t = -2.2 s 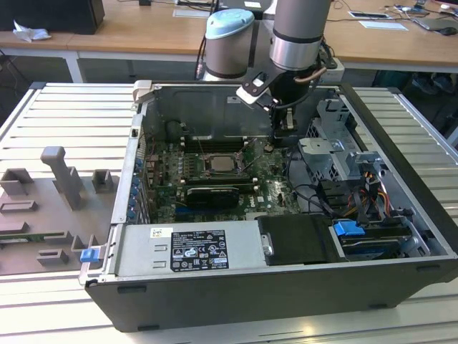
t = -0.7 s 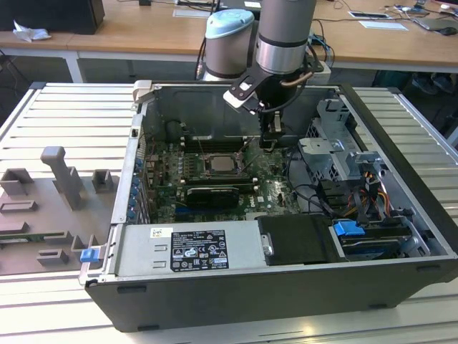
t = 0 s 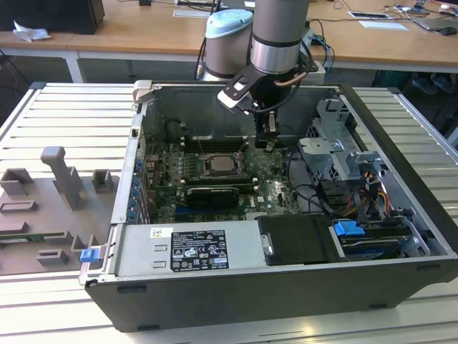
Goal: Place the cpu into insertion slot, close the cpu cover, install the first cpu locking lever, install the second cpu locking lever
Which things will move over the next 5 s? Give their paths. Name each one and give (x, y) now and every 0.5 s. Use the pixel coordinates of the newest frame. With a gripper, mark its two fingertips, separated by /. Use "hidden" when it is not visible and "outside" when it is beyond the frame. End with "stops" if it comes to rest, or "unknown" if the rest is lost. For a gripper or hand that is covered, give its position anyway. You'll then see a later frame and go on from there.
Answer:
metal cpu cover: (240, 153) (239, 153) (238, 153) (228, 158) (224, 161) stops
gripper: (261, 148)/(261, 148) (258, 148)/(258, 148) (254, 148)/(254, 148) (249, 148)/(249, 148) (244, 148)/(244, 148) (239, 148)/(239, 148) (234, 151)/(234, 150) (229, 153)/(229, 153) (224, 153)/(224, 153) stops

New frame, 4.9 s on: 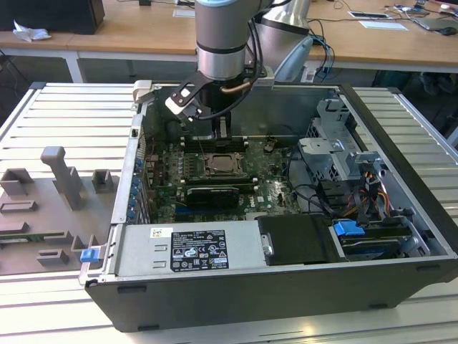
gripper: (221, 153)/(221, 153) (221, 152)/(221, 152) (221, 146)/(221, 146) (222, 141)/(222, 141) (222, 137)/(222, 136) (222, 131)/(222, 131) (222, 132)/(222, 131) (221, 134)/(221, 134) (220, 136)/(220, 135) stops

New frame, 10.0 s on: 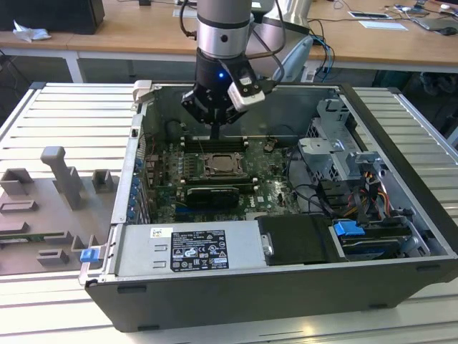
thin metal cpu locking lever: (200, 145) (200, 145) (200, 145) (200, 145) (200, 145) (200, 145) (200, 145) (200, 145) (202, 146) (207, 146) (212, 147)
gripper: (215, 139)/(215, 139) (215, 140)/(215, 140) (210, 140)/(210, 141) (208, 142)/(208, 142) (200, 143)/(200, 143) (193, 144)/(193, 144) (191, 143)/(191, 143) (191, 140)/(190, 140) (191, 138)/(191, 138) (196, 139)/(195, 139) (204, 139)/(204, 139)

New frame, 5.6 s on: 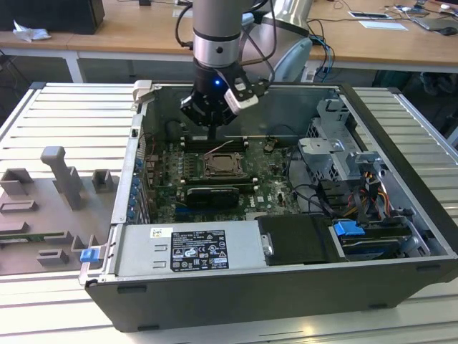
gripper: (212, 140)/(212, 140) (212, 140)/(212, 140) (213, 138)/(212, 138) (216, 141)/(216, 141) (218, 144)/(217, 144) (221, 145)/(221, 145) (223, 148)/(223, 148) (227, 148)/(227, 148) stops

